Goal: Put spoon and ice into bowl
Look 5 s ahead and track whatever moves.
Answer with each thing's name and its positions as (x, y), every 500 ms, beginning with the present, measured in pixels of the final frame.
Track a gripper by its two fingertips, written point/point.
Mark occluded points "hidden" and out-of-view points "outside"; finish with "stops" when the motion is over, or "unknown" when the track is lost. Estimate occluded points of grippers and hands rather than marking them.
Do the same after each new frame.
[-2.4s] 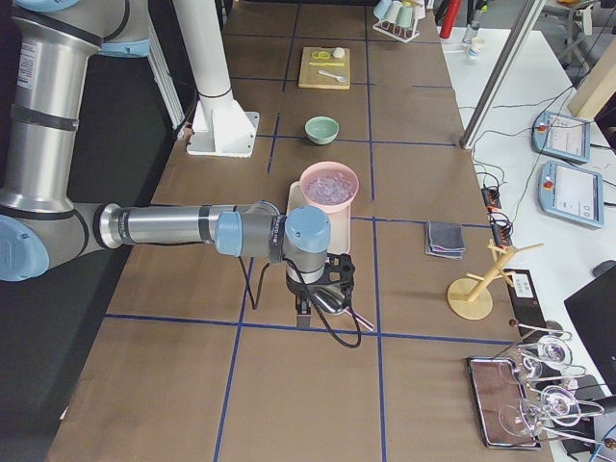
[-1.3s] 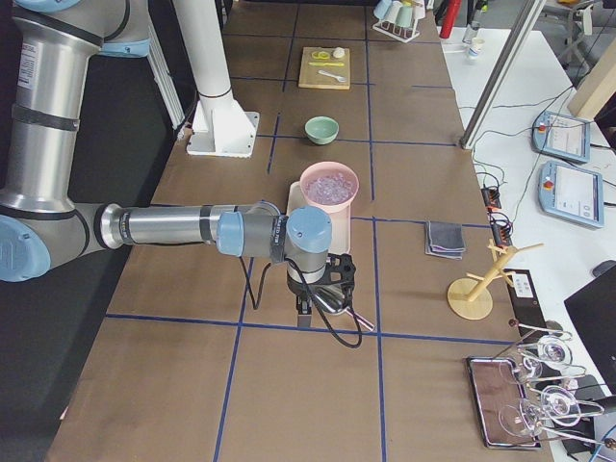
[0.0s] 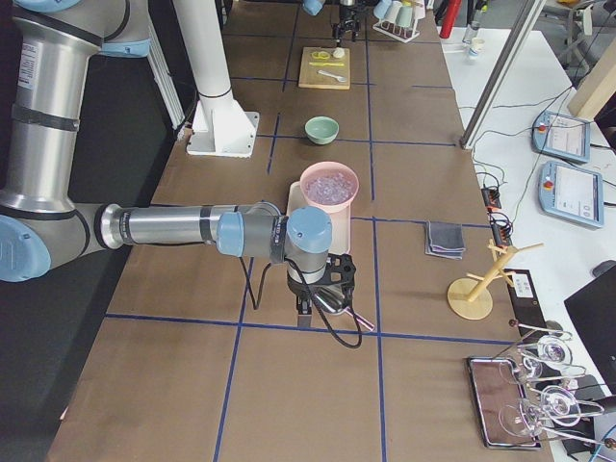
white spoon: (333, 76) (333, 76) (333, 76) (333, 76) (333, 76) (333, 76) (332, 77) (331, 79) (328, 86) (325, 94) (322, 111)
robot's left gripper: (351, 44)/(338, 49) (342, 63)/(329, 70) (341, 67)/(329, 75) (340, 70)/(328, 78) (337, 73)/(325, 80) (334, 75)/(326, 80) (331, 77)/(328, 79) (328, 77)/(326, 78) (330, 81)/(328, 82) (318, 102)/(316, 104) (311, 118)/(309, 119)

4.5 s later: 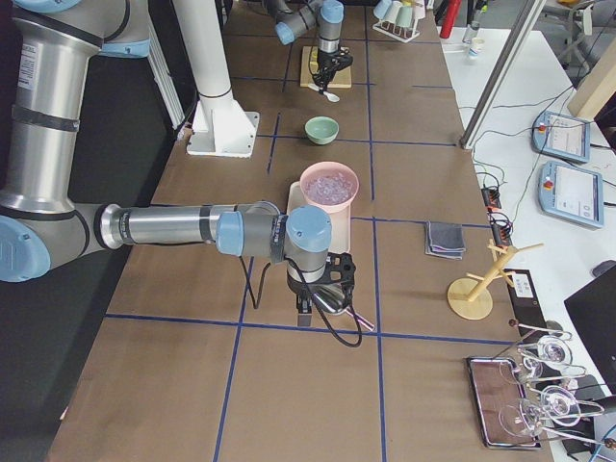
white spoon: (325, 93) (322, 110) (320, 126) stops
robot's left gripper: (319, 101)/(317, 103) (311, 117)/(310, 119) (316, 115)/(307, 122) (325, 104)/(314, 113) (341, 70)/(329, 80) (351, 26)/(344, 36) outside/(345, 3) outside outside stops
robot's right gripper: (302, 287)/(303, 321) (302, 288)/(302, 322) (302, 288)/(302, 322) (306, 284)/(307, 317) (317, 260)/(318, 293) (326, 230)/(327, 261) (339, 195)/(344, 222) (343, 177)/(348, 201) (336, 165)/(341, 185) (333, 172)/(339, 189) (330, 178)/(341, 192)

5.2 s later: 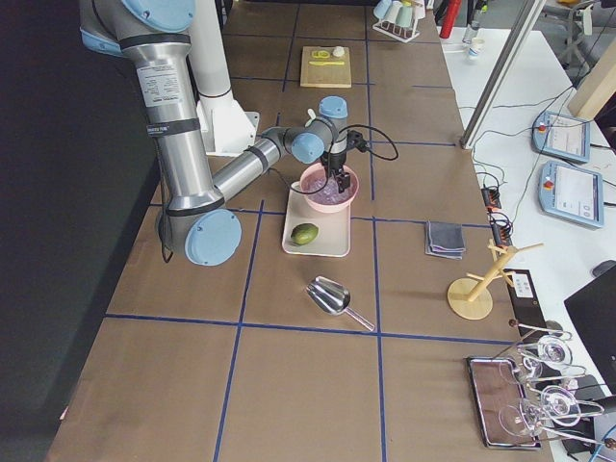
clear ice cube: (333, 193) (333, 193) (331, 189) (328, 185) (326, 174) (325, 152) (324, 139) (323, 127) (322, 129) (322, 134) (322, 134)
robot's right gripper: (329, 179)/(340, 192) (325, 184)/(336, 196) (323, 185)/(332, 194) (325, 188)/(328, 192) (324, 172)/(326, 176) (324, 139)/(323, 144) (322, 123)/(321, 127) (324, 119)/(322, 122) (326, 124)/(324, 127) (329, 116)/(324, 127) (351, 113)/(347, 128)

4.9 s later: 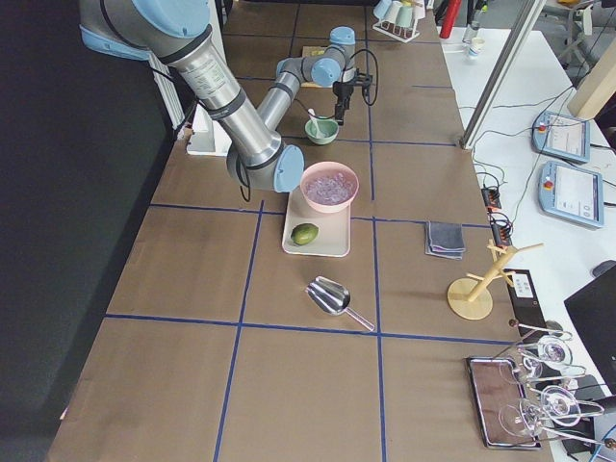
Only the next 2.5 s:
robot's right gripper: (345, 110)/(340, 125) (372, 133)/(372, 150) (374, 174)/(381, 197) (336, 241)/(346, 268) (296, 286)/(301, 320) (296, 287)/(298, 321)

